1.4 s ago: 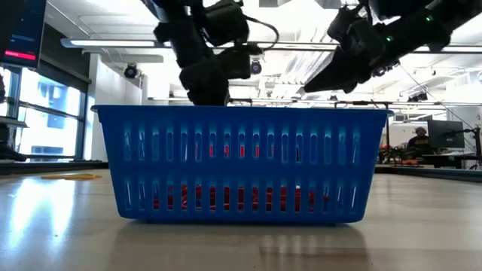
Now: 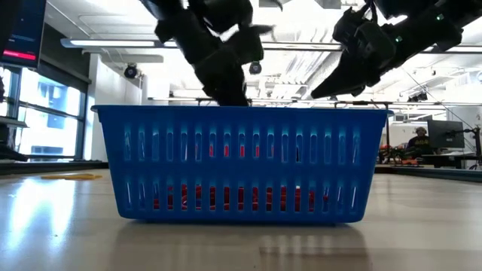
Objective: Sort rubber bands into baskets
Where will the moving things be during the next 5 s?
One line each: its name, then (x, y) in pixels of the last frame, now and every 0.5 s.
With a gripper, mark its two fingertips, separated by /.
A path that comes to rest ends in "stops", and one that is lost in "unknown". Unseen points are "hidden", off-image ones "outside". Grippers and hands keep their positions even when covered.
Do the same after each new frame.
robot's left gripper: (254, 127)/(253, 126) (254, 78)/(254, 78) (220, 71)/(220, 71) (218, 60)/(218, 60) (219, 59)/(219, 59) (218, 59)/(218, 59) (216, 60)/(216, 60) (211, 58)/(211, 58) stops
robot's right gripper: (312, 95)/(312, 95) (345, 85)/(344, 87) outside/(480, 113) outside outside outside outside outside outside (455, 105)/(455, 105) outside

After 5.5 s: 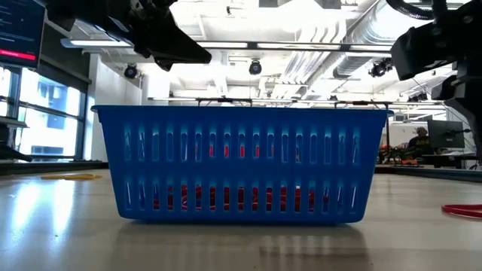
blue plastic basket: (242, 163) (242, 163) (242, 163) (242, 163) (242, 163) (242, 163) (242, 163) (242, 163) (246, 163) (253, 163) (253, 163)
red rubber band: (467, 211) (466, 211) (463, 211) (444, 152) (364, 89) (283, 80) (274, 125) (274, 156) (264, 156) hidden hidden
robot's left gripper: (210, 57)/(210, 57) (209, 60)/(209, 60) (208, 61)/(208, 61) (209, 59)/(209, 59) (204, 48)/(204, 48) (203, 47)/(203, 47) (201, 50)/(201, 50) (201, 51)/(201, 51) (201, 50)/(201, 50) (200, 62)/(200, 62) (163, 77)/(163, 77)
robot's right gripper: outside outside outside (446, 135)/(445, 135) (349, 61)/(349, 61) (276, 46)/(276, 46) (254, 89)/(254, 89) (267, 138)/(267, 138) (274, 138)/(270, 147) (267, 98)/(262, 105) (287, 93)/(287, 93)

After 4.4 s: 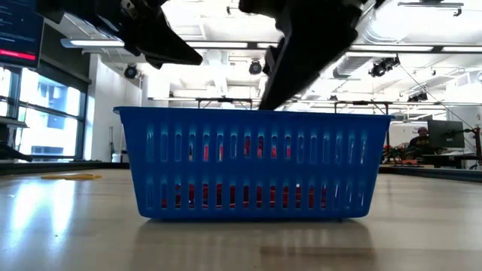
robot's left gripper: (201, 60)/(201, 60) (175, 64)/(175, 64) (111, 127)/(111, 127) (87, 148)/(89, 147) (80, 165)/(84, 167) (76, 176)/(78, 178) (96, 168)/(96, 168) (186, 118)/(186, 118) (223, 120)/(223, 120) (226, 135)/(226, 135) (230, 133)/(230, 133)
robot's right gripper: (272, 105)/(265, 114) (279, 106)/(279, 106) (322, 79)/(322, 79) (334, 56)/(334, 56) (341, 51)/(341, 51) (341, 48)/(341, 48) (339, 49)/(339, 49) (314, 75)/(314, 75) (307, 75)/(307, 75) stops

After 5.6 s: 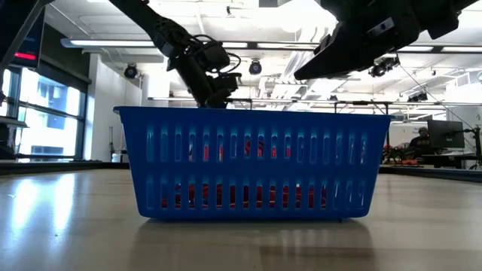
robot's left gripper: (229, 132)/(229, 132) (232, 148)/(232, 148) (223, 155)/(224, 155) (222, 147)/(224, 150) (234, 109)/(234, 109) (221, 72)/(221, 72) (218, 68)/(218, 68) (207, 69)/(207, 69) (172, 59)/(172, 59) (150, 71)/(150, 71) (131, 70)/(131, 70)
robot's right gripper: (297, 76)/(297, 76) (294, 74)/(294, 74) (295, 75)/(295, 75) (295, 75)/(295, 75) (282, 85)/(282, 85) (275, 76)/(275, 76) (307, 104)/(307, 104) (343, 95)/(343, 95) (349, 93)/(349, 93) stops

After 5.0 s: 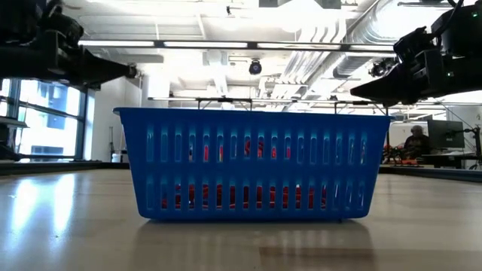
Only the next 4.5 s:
robot's left gripper: (131, 70)/(131, 70) (131, 78)/(131, 78) (133, 86)/(133, 86) stops
robot's right gripper: (352, 91)/(352, 91) (352, 96)/(352, 96) (356, 116)/(356, 116) stops

